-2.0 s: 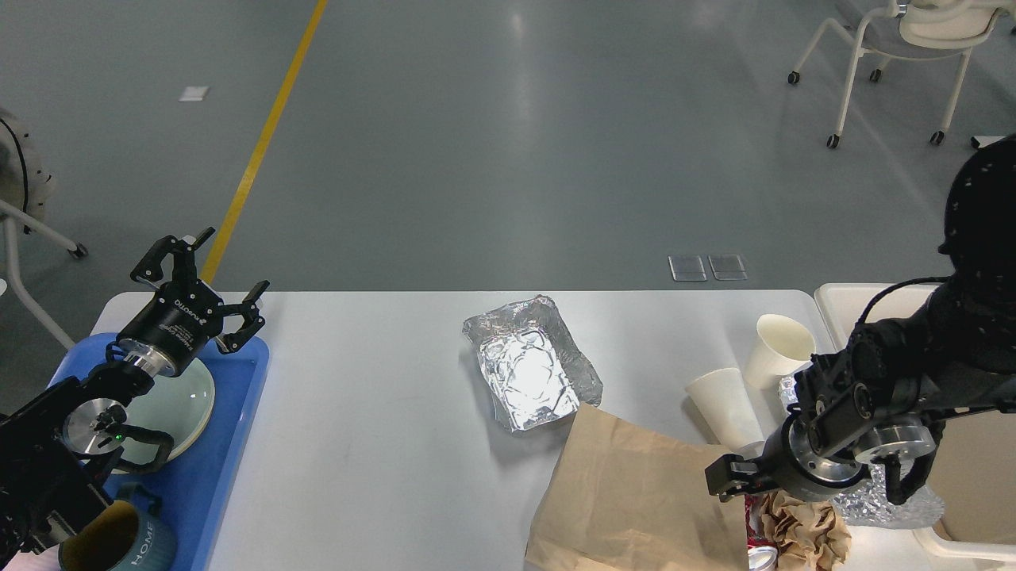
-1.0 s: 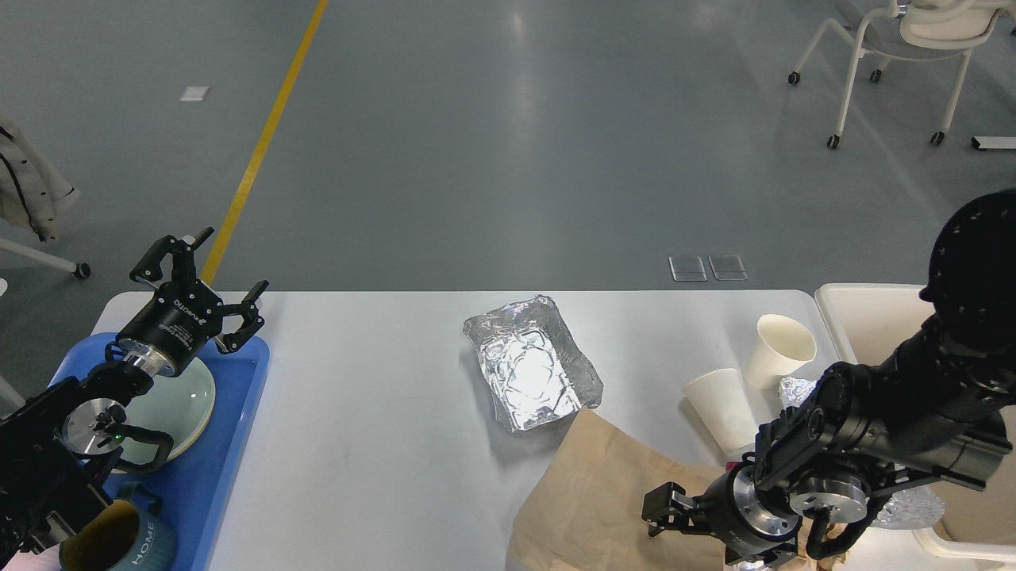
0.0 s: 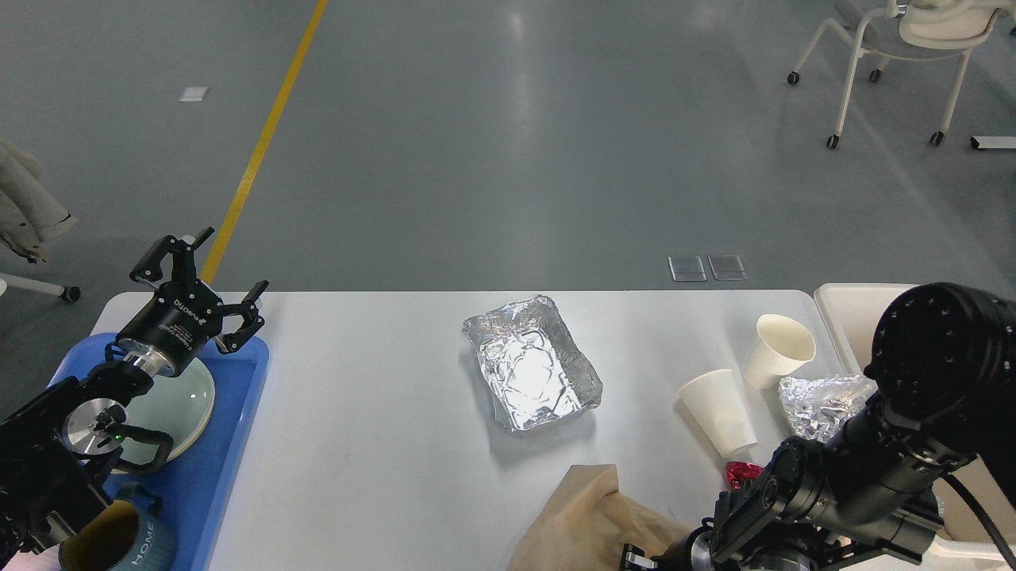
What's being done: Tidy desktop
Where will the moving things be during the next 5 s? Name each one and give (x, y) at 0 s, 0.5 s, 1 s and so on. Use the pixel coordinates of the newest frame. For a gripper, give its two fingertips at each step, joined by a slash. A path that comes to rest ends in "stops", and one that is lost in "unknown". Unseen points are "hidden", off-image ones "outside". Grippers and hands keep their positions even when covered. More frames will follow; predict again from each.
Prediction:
brown paper bag: (606, 535) (606, 532) (622, 517) (622, 517) (622, 517) (622, 517) (627, 521) (642, 528) (655, 534) stops
robot's right gripper: outside (648, 568)/(648, 568) (706, 471)/(706, 471) (658, 344)/(730, 364) (646, 307)/(728, 303) (541, 423)/(608, 414) (537, 447)/(599, 440) (568, 453)/(614, 445) (597, 455)/(597, 455) (579, 461)/(639, 450) (606, 420)/(673, 418)

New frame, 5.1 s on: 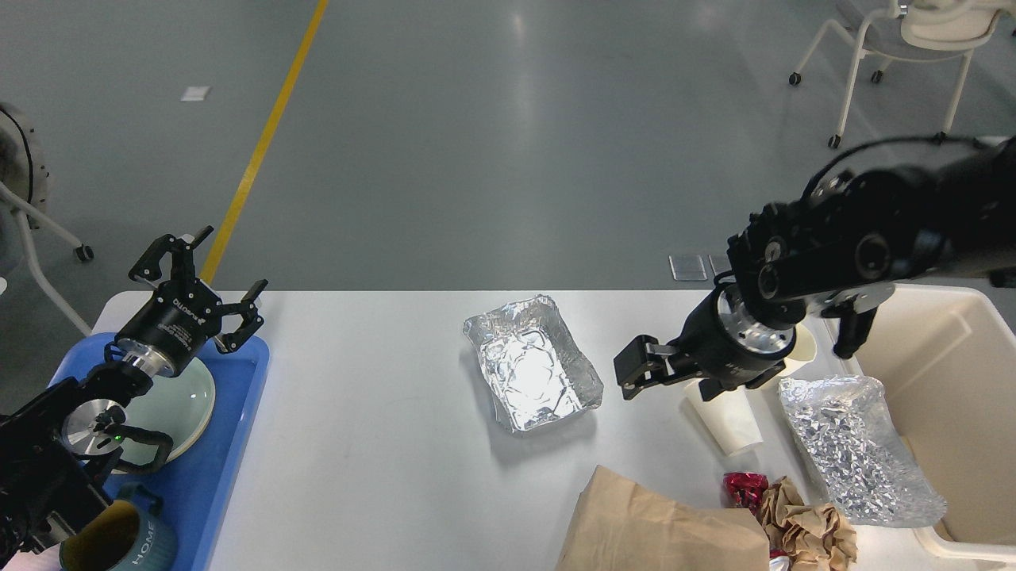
brown paper bag: (662, 533) (662, 533) (662, 533) (662, 533) (660, 537) (654, 540) (647, 519) (667, 424) (803, 295) hidden (977, 383)
robot's right gripper: (620, 398)/(693, 398) (657, 330)/(752, 344) (584, 510)/(663, 526) (568, 543)/(643, 558) (557, 542)/(628, 558) (568, 557)/(599, 565) (584, 554)/(584, 554) (636, 403)/(636, 403) (780, 248)/(780, 248) outside (992, 363)/(992, 363)

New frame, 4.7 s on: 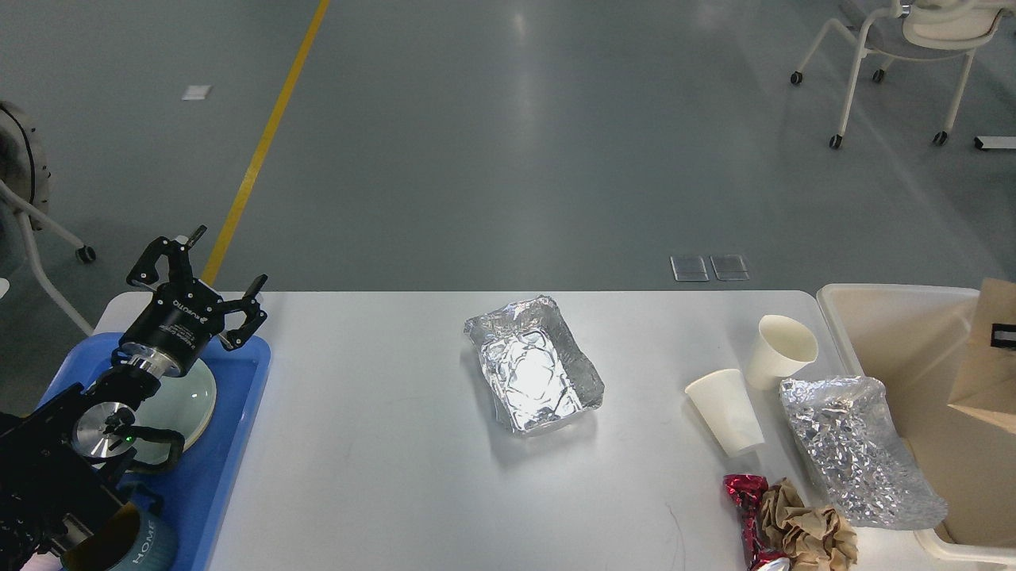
brown paper bag: (1003, 362) (960, 397) (918, 432) (900, 447) stops
white paper cup: (779, 349) (779, 349) (779, 349) (779, 349) (779, 349) (779, 349) (778, 349) (760, 339) stops
robot's right gripper: outside (932, 374)/(1009, 382) (927, 351)/(1004, 358) (754, 304)/(838, 298) (771, 282)/(841, 284) (774, 316)/(837, 320) (805, 346)/(805, 346) (807, 288)/(807, 288) (872, 162)/(872, 162) (768, 262)/(840, 261) (757, 319)/(819, 328)

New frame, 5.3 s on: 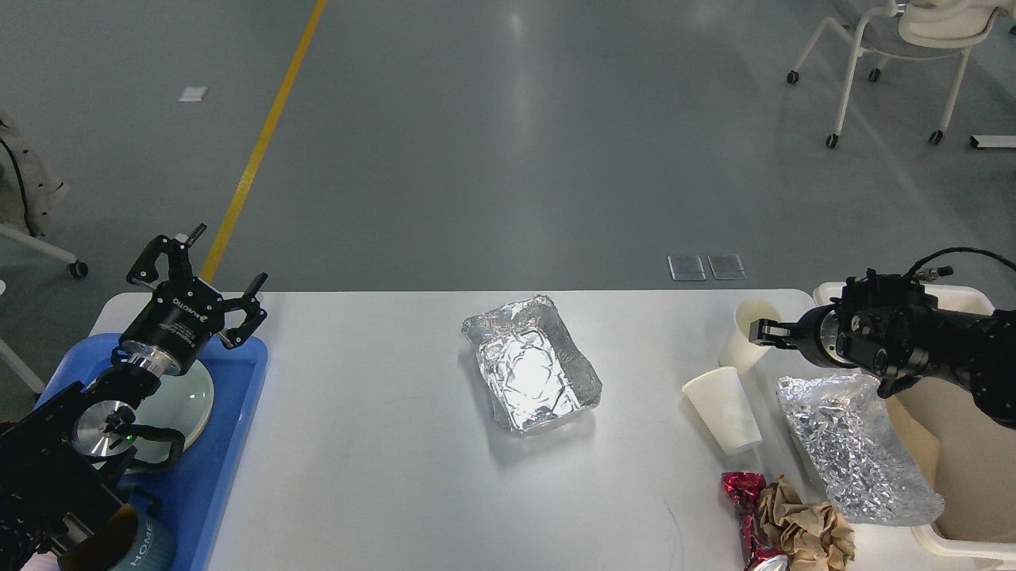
white paper cup: (751, 335) (751, 313) (768, 266) (854, 234) (972, 332) hidden hidden hidden hidden hidden hidden
robot's right gripper: (765, 333)/(795, 338) (774, 346)/(774, 346) (807, 238)/(807, 238) (834, 198)/(834, 198) outside (903, 374)/(977, 377) (903, 303)/(978, 310) (687, 236)/(767, 233) (720, 349)/(787, 348) (705, 393)/(763, 389) (705, 407)/(762, 404)

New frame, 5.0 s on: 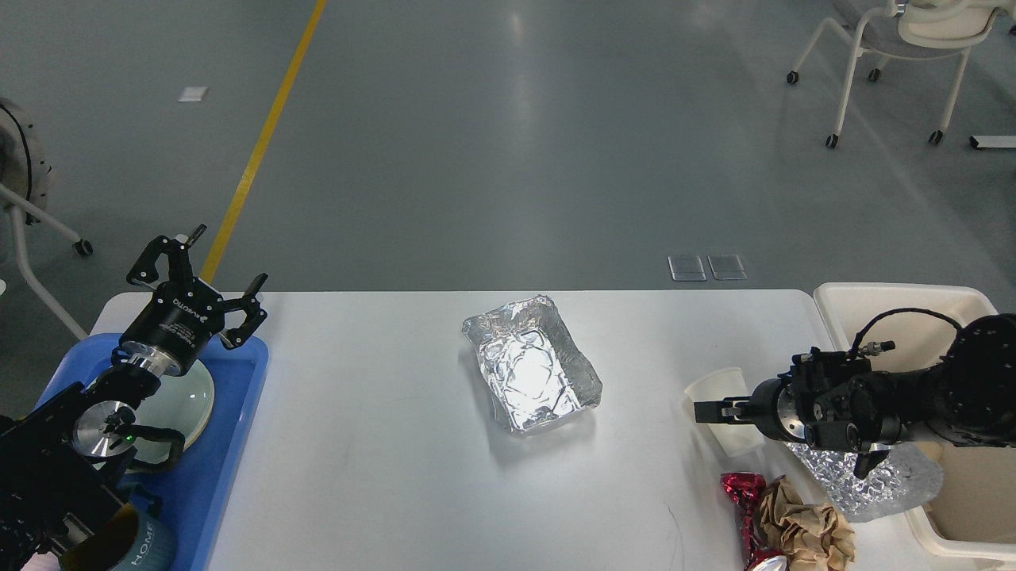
white paper cup: (724, 411) (737, 393) (781, 374) (865, 374) (949, 374) hidden hidden hidden hidden hidden hidden
crinkled flat foil sheet: (851, 450) (849, 441) (848, 434) (846, 431) (843, 429) stops
robot's right gripper: (707, 408)/(764, 404) (712, 411)/(712, 411) (775, 348)/(775, 348) (869, 192)/(869, 192) (944, 352)/outside (897, 379)/(968, 388) (777, 259)/(849, 271) (788, 227)/(868, 238) (890, 377)/(962, 382) (848, 398)/(914, 404) (865, 415)/(865, 415)

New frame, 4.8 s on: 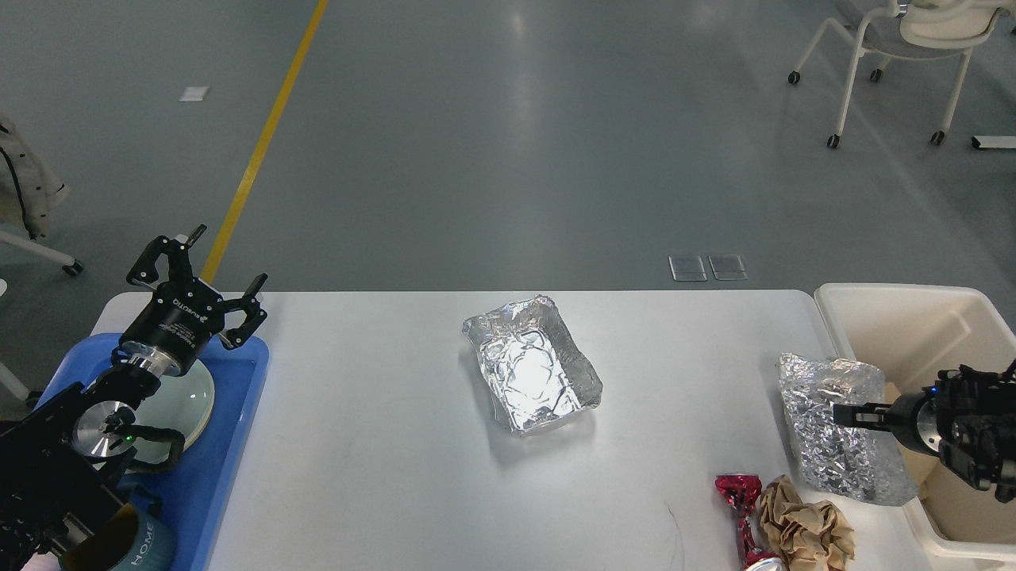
crinkled flat foil sheet: (843, 428) (830, 428) (868, 283) (914, 164) (993, 293) (945, 415) (913, 465) stops
robot's right gripper: (862, 407)/(884, 409) (863, 417)/(863, 417) (881, 333)/(881, 333) (958, 131)/(958, 131) outside (967, 397)/outside (942, 313)/outside (693, 209)/(775, 200) (563, 260)/(626, 254) (532, 327)/(587, 312) (549, 320)/(604, 306)

